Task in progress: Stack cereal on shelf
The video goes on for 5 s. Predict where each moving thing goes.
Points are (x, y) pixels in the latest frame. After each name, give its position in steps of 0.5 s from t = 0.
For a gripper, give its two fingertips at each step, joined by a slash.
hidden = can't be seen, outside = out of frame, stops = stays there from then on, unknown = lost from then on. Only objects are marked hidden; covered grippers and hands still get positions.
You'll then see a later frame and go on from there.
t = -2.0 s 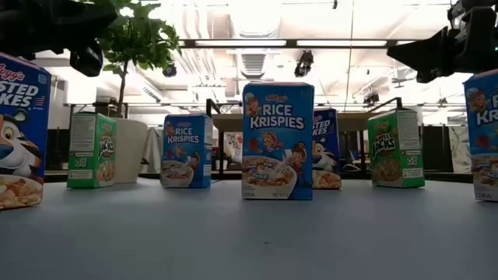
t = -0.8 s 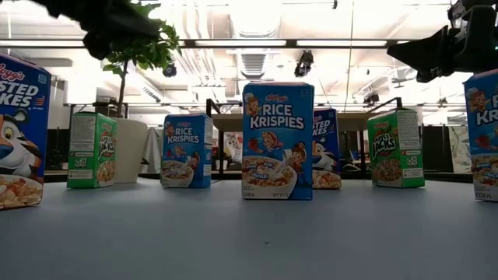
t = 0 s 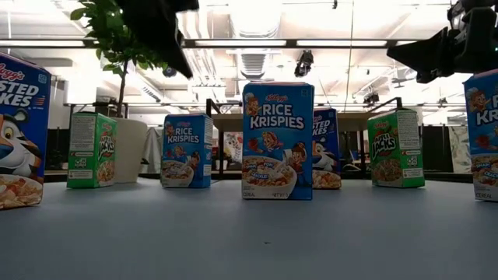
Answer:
blue Rice Krispies box: (187, 151) (187, 151) (187, 151) (189, 145) (252, 62) (261, 68) (250, 88) (247, 92) (244, 95) (241, 99) (241, 99)
robot's left gripper: (190, 81)/(187, 80) (194, 110)/(189, 112) (195, 127)/(189, 129) (198, 118)/(195, 118) (251, 45)/(250, 41) (261, 53)/(260, 52) (250, 75)/(251, 74) (245, 77)/(245, 77) (243, 83)/(243, 83) (245, 84)/(245, 85) (246, 74)/(246, 75)

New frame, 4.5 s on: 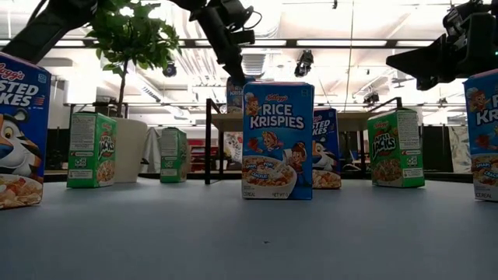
robot's left gripper: (245, 84)/(245, 85) (246, 74)/(246, 75) (237, 69)/(237, 70) (233, 77)/(233, 77) (237, 80)/(237, 80) (236, 73)/(236, 73) (240, 25)/(240, 25) outside (187, 62)/(187, 62) (105, 78)/(105, 78) (94, 96)/(104, 96)
robot's right gripper: (390, 69)/(390, 69) (390, 68)/(390, 68) (390, 69)/(390, 69) (390, 69)/(390, 69) (390, 69)/(390, 69) (390, 69)/(390, 69) (390, 68)/(390, 68) (389, 54)/(389, 54) (388, 50)/(388, 50) (386, 59)/(386, 59) (384, 66)/(384, 66)

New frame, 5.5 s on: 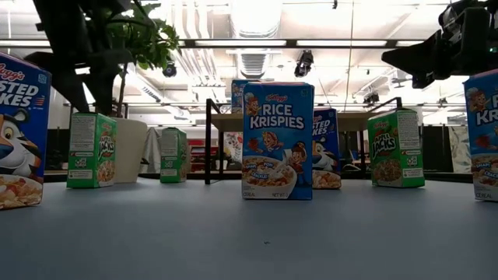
green Apple Jacks box: (92, 150) (91, 150) (91, 150) (91, 150) (92, 151) (94, 150) (100, 149) (101, 149) (100, 149) (102, 149) (124, 119)
robot's left gripper: (88, 114)/(107, 114) (90, 125)/(108, 126) (97, 113)/(115, 112) (89, 115)/(109, 114) (87, 120)/(106, 122) (88, 123)/(104, 126) (95, 116)/(109, 118) (109, 96)/(124, 92) (94, 120)/(117, 117) (104, 125)/(117, 122) (129, 95)/(138, 90)

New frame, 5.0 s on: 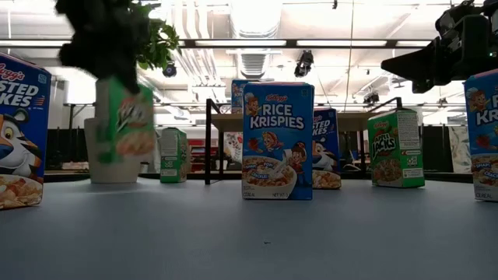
green Apple Jacks box: (124, 119) (172, 102) (220, 86) (268, 69) (273, 76) (277, 84) (282, 91) stops
robot's left gripper: (129, 95)/(138, 90) (207, 3)/outside (245, 4)/outside (266, 50)/(272, 47) (276, 70)/(283, 68) (282, 73)/(288, 70) (279, 75)/(288, 71) (273, 42)/(281, 37) (255, 12)/(261, 3) (222, 12)/outside (218, 13)/(222, 0)
robot's right gripper: (385, 74)/(385, 74) (385, 74)/(385, 74) (384, 73)/(384, 73) (385, 73)/(385, 73) (384, 73)/(384, 73) (384, 73)/(384, 74) (384, 74)/(384, 74) (384, 70)/(384, 70) (369, 52)/(369, 52) (329, 27)/(329, 27) (297, 33)/(297, 33)

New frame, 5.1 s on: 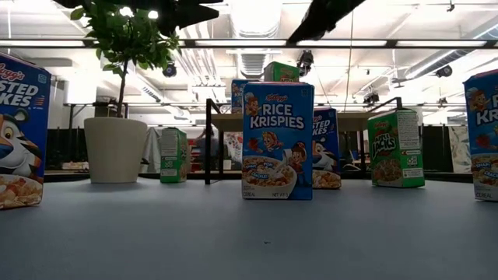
green Apple Jacks box: (282, 89) (282, 89) (282, 89) (282, 90) (289, 94) (288, 98) stops
robot's left gripper: (218, 13)/(222, 0) (218, 14)/(222, 2) (218, 13)/(222, 1) (218, 13)/(222, 1) (218, 13)/(222, 1) (218, 12)/(222, 1) (218, 12)/(222, 0) (217, 27)/(220, 14) (213, 35)/(214, 20) stops
robot's right gripper: (293, 40)/(293, 40) (284, 54)/(283, 57) (287, 66)/(284, 69) (289, 76)/(286, 77) (294, 79)/(293, 79) (294, 87)/(293, 89) (295, 86)/(294, 88) (300, 37)/(298, 43) (322, 2)/(316, 14) (349, 66)/(345, 69) (336, 89)/(333, 90)

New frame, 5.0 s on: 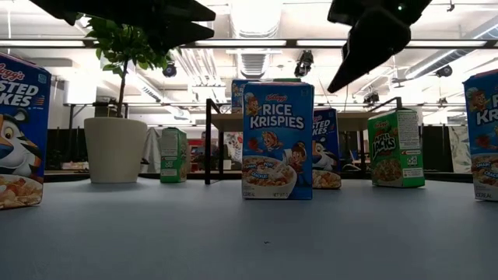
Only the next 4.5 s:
dark blue Frosted Flakes box: (316, 149) (316, 149) (318, 117) (321, 85) (323, 63) (326, 78) (329, 93) stops
robot's right gripper: (336, 89)/(333, 90) (328, 122)/(327, 118) (328, 124)/(327, 121) (329, 105)/(328, 105) (339, 29)/(338, 33) (343, 57)/(343, 58) (334, 76)/(336, 79) (341, 56)/(343, 58) (337, 38)/(337, 40) (330, 87)/(330, 87)

